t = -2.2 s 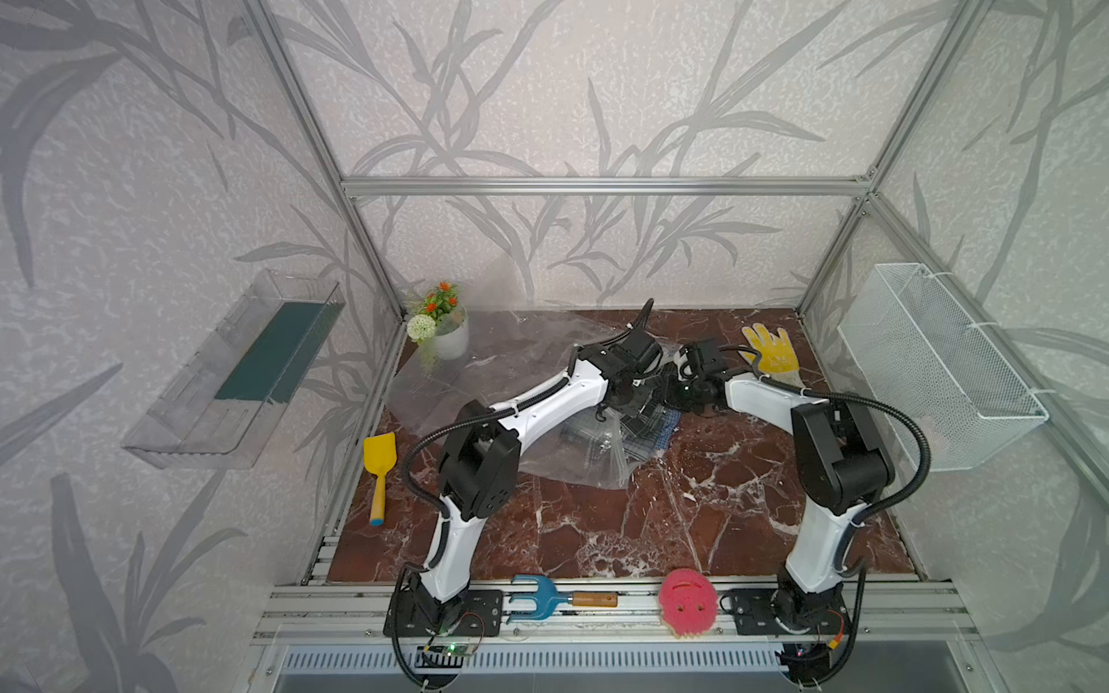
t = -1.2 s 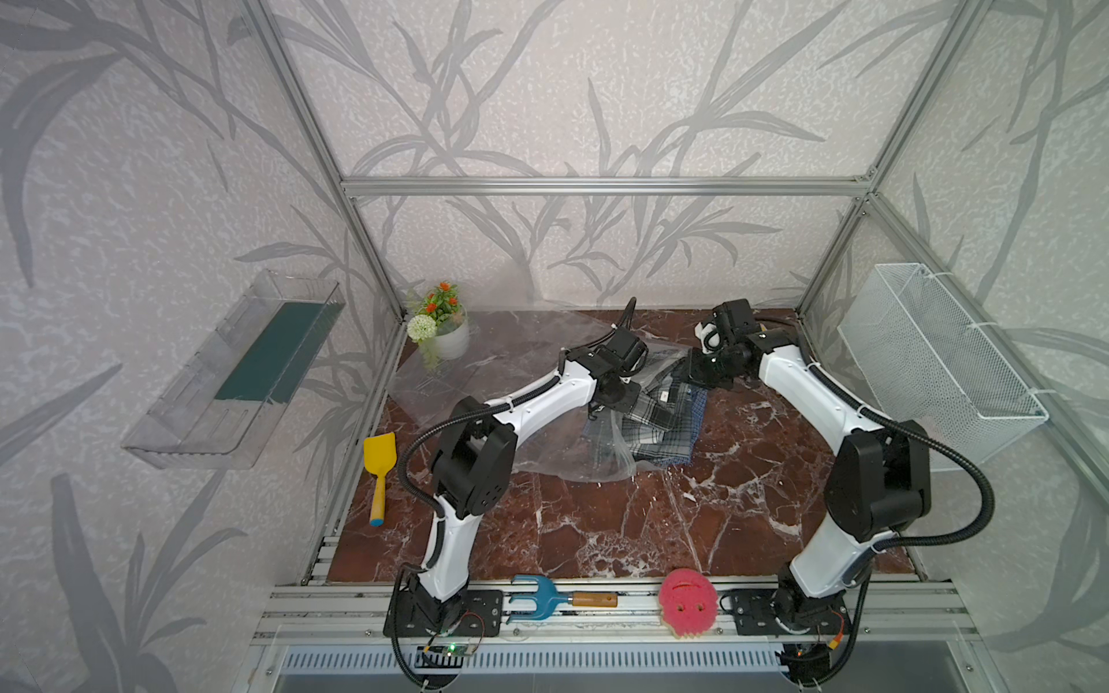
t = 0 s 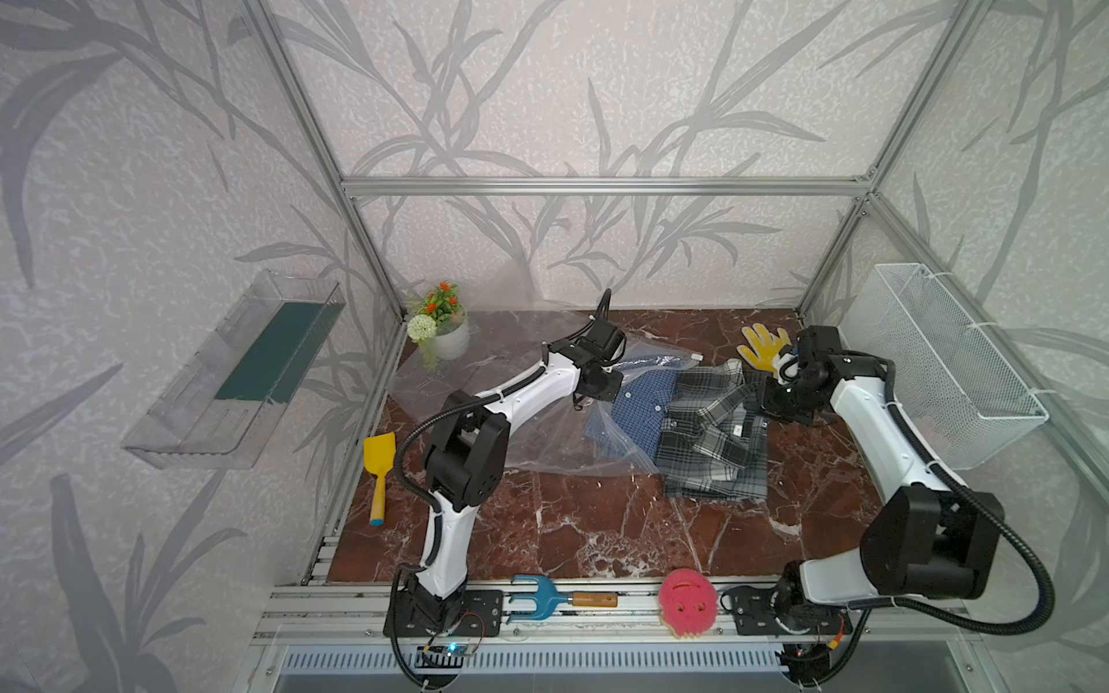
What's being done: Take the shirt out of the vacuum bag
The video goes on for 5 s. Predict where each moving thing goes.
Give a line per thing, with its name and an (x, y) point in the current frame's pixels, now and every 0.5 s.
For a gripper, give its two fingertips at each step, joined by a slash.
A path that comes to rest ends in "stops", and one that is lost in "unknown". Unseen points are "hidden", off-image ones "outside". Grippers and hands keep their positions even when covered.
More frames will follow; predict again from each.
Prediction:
grey plaid shirt: (714, 431) (762, 449) (755, 443) stops
robot's left gripper: (604, 389)/(604, 389) (596, 385)/(596, 385) (594, 384)/(594, 384) (592, 381)/(592, 381) (591, 382)/(591, 382) (591, 383)/(591, 383) (591, 382)/(591, 382) (591, 382)/(591, 382) (593, 381)/(593, 381) (586, 378)/(611, 384) (533, 337)/(559, 333)
robot's right gripper: (759, 413)/(760, 413) (803, 429)/(804, 429) (787, 427)/(788, 427) (785, 408)/(809, 415) (712, 391)/(738, 396) (676, 412)/(698, 419) (666, 406)/(684, 413) (667, 409)/(669, 410) (675, 394)/(677, 395) (681, 398)/(683, 399) (672, 395)/(674, 395)

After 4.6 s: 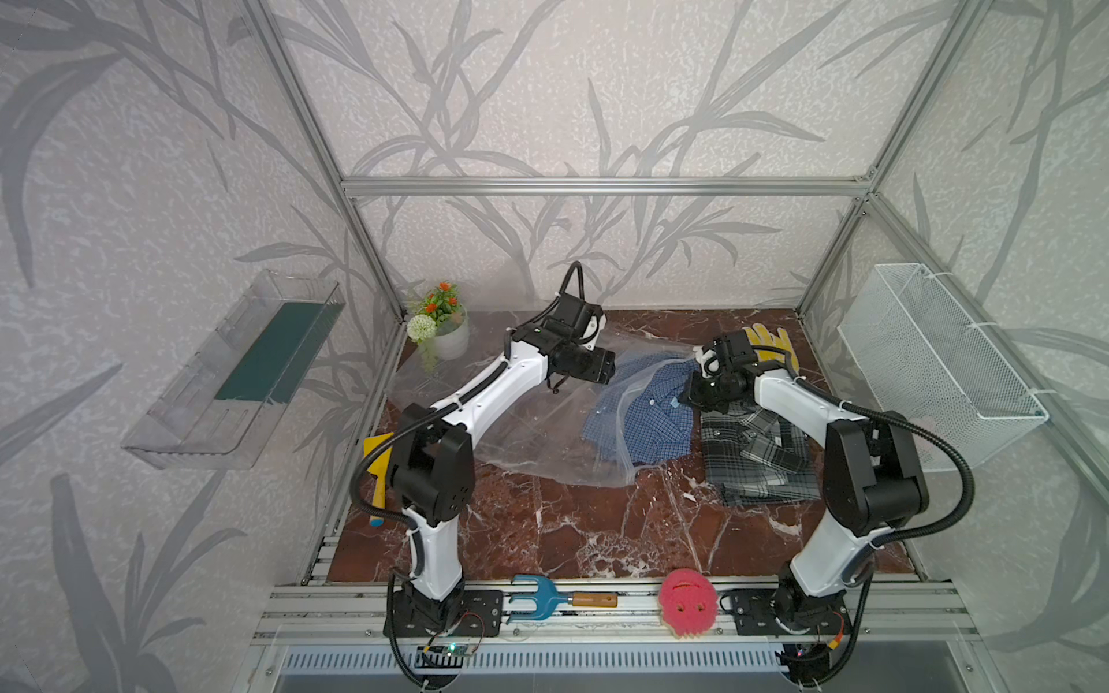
blue checked shirt: (639, 411) (629, 398) (610, 395) (608, 395) (643, 404) (693, 414) (724, 430) (740, 437) (755, 432) stops
robot's left gripper: (584, 364)/(612, 370) (532, 365)/(555, 361) (526, 365)/(545, 360) (520, 380)/(537, 376) (519, 379)/(536, 374) (519, 378)/(535, 373) (515, 376)/(531, 370) stops
robot's right gripper: (679, 399)/(681, 400) (667, 390)/(669, 391) (649, 396)/(651, 396) (647, 389)/(648, 390) (676, 389)/(678, 390) (729, 394)/(731, 395) (757, 407)/(759, 408) (774, 412)/(776, 412) (792, 416)/(794, 416) (782, 405)/(808, 404) (756, 403)/(782, 399)

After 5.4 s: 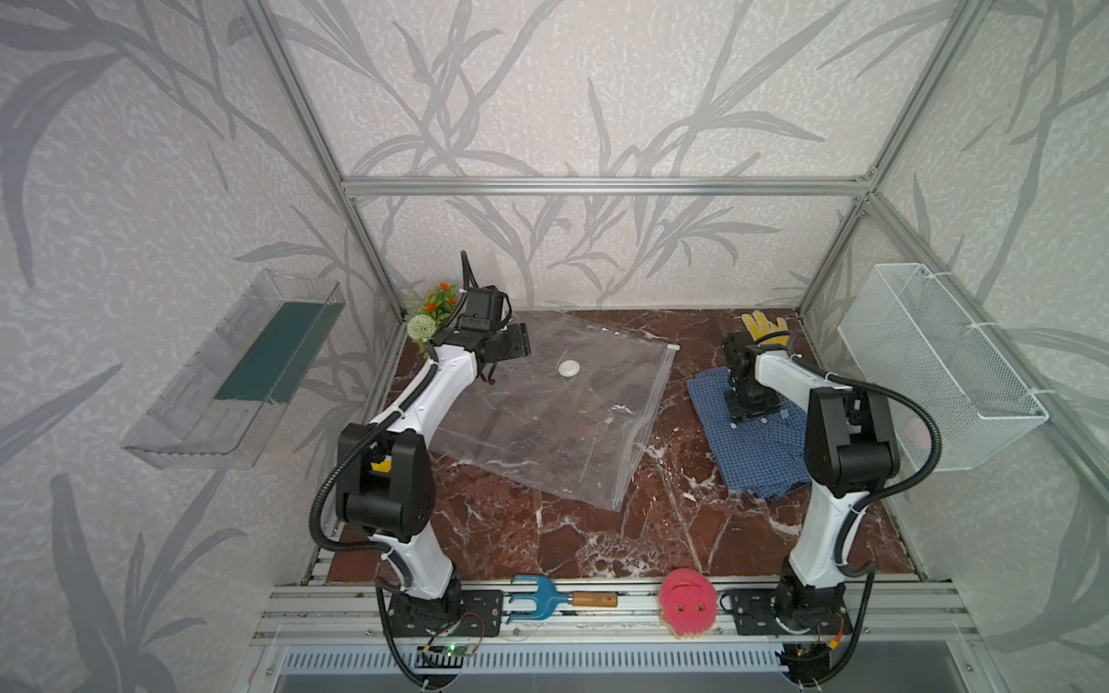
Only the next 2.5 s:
blue checked shirt: (754, 431) (731, 431) stops
robot's left gripper: (498, 345)/(525, 340) (482, 353)/(509, 345) (433, 379)/(466, 369) (417, 414)/(451, 403) (432, 411)/(472, 403) (432, 409)/(473, 401)
robot's right gripper: (739, 420)/(762, 414) (708, 418)/(731, 417) (736, 369)/(782, 375) (747, 409)/(791, 417) (716, 408)/(757, 405) (714, 407)/(754, 403)

